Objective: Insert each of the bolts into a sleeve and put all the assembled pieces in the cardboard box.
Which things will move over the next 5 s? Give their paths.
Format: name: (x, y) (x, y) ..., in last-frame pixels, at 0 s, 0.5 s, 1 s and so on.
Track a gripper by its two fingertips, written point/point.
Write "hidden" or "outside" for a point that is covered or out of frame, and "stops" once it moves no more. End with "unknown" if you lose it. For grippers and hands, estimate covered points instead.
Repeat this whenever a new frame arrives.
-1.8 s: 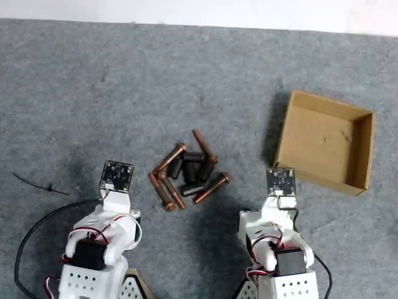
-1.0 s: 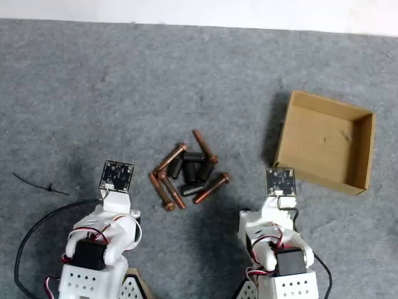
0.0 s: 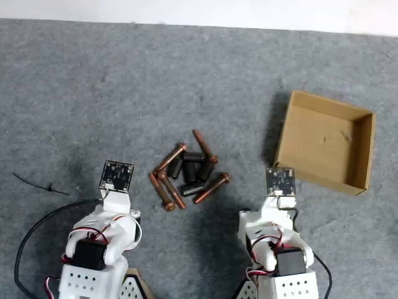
left gripper: (121, 211)/(126, 212) (115, 186)/(120, 187) (104, 166)/(111, 166) (85, 155)/(114, 155) (89, 169)/(124, 172) (92, 182)/(122, 184) (89, 182)/(118, 184) (95, 179)/(124, 181) (110, 171)/(139, 175) (126, 163)/(154, 169) (130, 168)/(156, 175)
right gripper: (245, 210)/(250, 209) (245, 210)/(249, 209) (244, 210)/(249, 209) (244, 210)/(249, 209) (244, 210)/(249, 209) (250, 199)/(255, 199) (242, 181)/(248, 180) (224, 171)/(230, 169) (209, 174)/(216, 171) (193, 176)/(202, 172) (190, 177)/(199, 173)

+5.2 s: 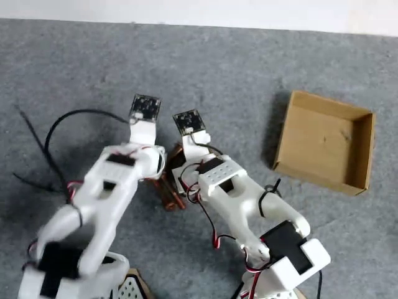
right gripper: (190, 177)/(199, 173) (190, 177)/(199, 173) (190, 177)/(199, 173) (190, 177)/(199, 173) (190, 177)/(199, 173) (194, 174)/(205, 170) (198, 171)/(211, 167) (191, 171)/(208, 165) (190, 171)/(208, 164) (192, 174)/(210, 168) (192, 176)/(210, 169)

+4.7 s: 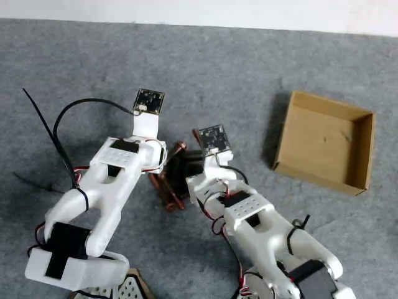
right gripper: (193, 176)/(211, 169) (191, 176)/(209, 169) (195, 175)/(211, 169) (199, 173)/(213, 168) (199, 173)/(212, 168) (199, 173)/(212, 168) (200, 173)/(211, 169) (200, 173)/(211, 169) (200, 173)/(211, 169) (200, 173)/(211, 169) (204, 170)/(215, 166)

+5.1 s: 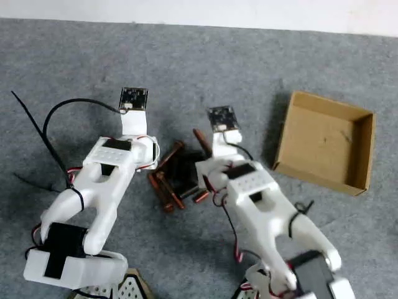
black sleeve: hidden hidden hidden (246, 156) (251, 156) (260, 155) (265, 155) (263, 159) (263, 159) (255, 160) (256, 160)
left gripper: (126, 165)/(149, 169) (126, 165)/(149, 169) (144, 169)/(164, 178) (162, 172)/(180, 186) (170, 175)/(187, 191) (167, 173)/(185, 191) (159, 170)/(180, 188) (156, 165)/(180, 184) (154, 164)/(181, 178) (155, 160)/(182, 166) (157, 164)/(180, 179)
right gripper: (205, 169)/(216, 166) (218, 168)/(230, 166) (227, 163)/(239, 161) (236, 157)/(249, 156) (244, 154)/(257, 154) (254, 153)/(267, 153) (258, 153)/(272, 153) (257, 158)/(270, 158) (257, 158)/(270, 158) (248, 158)/(262, 158) (249, 158)/(262, 157)

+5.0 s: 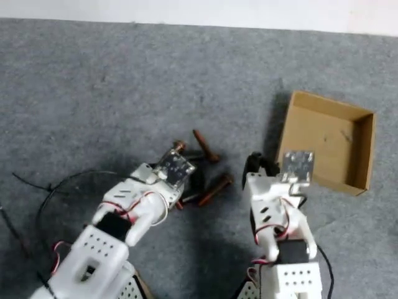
black sleeve: (256, 160) (256, 157) (257, 155) (257, 155) (257, 155) (257, 155) (257, 156) (257, 156) (256, 160) (246, 178) (249, 184)
left gripper: (157, 164)/(180, 179) (158, 170)/(177, 185) (159, 174)/(176, 189) (159, 174)/(176, 189) (159, 174)/(176, 189) (159, 174)/(176, 189) (159, 174)/(176, 189) (159, 174)/(176, 189) (159, 174)/(176, 189) (159, 174)/(176, 189) (155, 171)/(173, 186)
right gripper: (249, 158)/(262, 157) (250, 154)/(263, 154) (250, 153)/(264, 153) (250, 153)/(264, 153) (250, 153)/(264, 153) (250, 153)/(264, 153) (250, 153)/(264, 153) (250, 153)/(264, 153) (249, 157)/(263, 157) (239, 176)/(252, 174) (243, 183)/(256, 181)

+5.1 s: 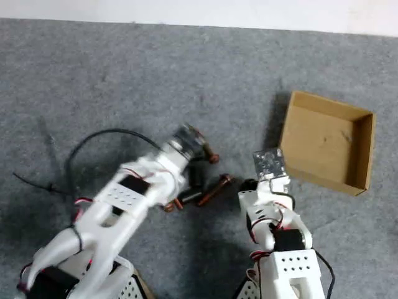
black sleeve: (250, 186) (257, 170) (264, 168) (264, 168) (264, 168) (262, 165) (259, 160) (256, 154) (230, 156) (211, 158) (201, 161)
copper bolt: (216, 190) (216, 190) (216, 190) hidden hidden hidden hidden hidden hidden (165, 128) (160, 126)
black sleeve: (190, 197) (190, 197) hidden hidden hidden hidden hidden (178, 184) stops
left gripper: (155, 171)/(173, 185) (170, 169)/(188, 185) (203, 175)/(216, 192) (205, 178)/(215, 191) (207, 180)/(214, 190) (199, 174)/(205, 181) (183, 162)/(191, 168) (168, 149)/(177, 154) (163, 135)/(175, 140) (159, 127)/(173, 129) (155, 129)/(170, 124)
right gripper: (244, 184)/(257, 183) (250, 168)/(264, 166) (257, 166)/(271, 165) (257, 166)/(271, 165) (257, 166)/(271, 165) (255, 163)/(269, 162) (252, 157)/(266, 156) (249, 152)/(262, 151) (223, 154)/(237, 150) (204, 156)/(218, 152) (195, 161)/(208, 156)

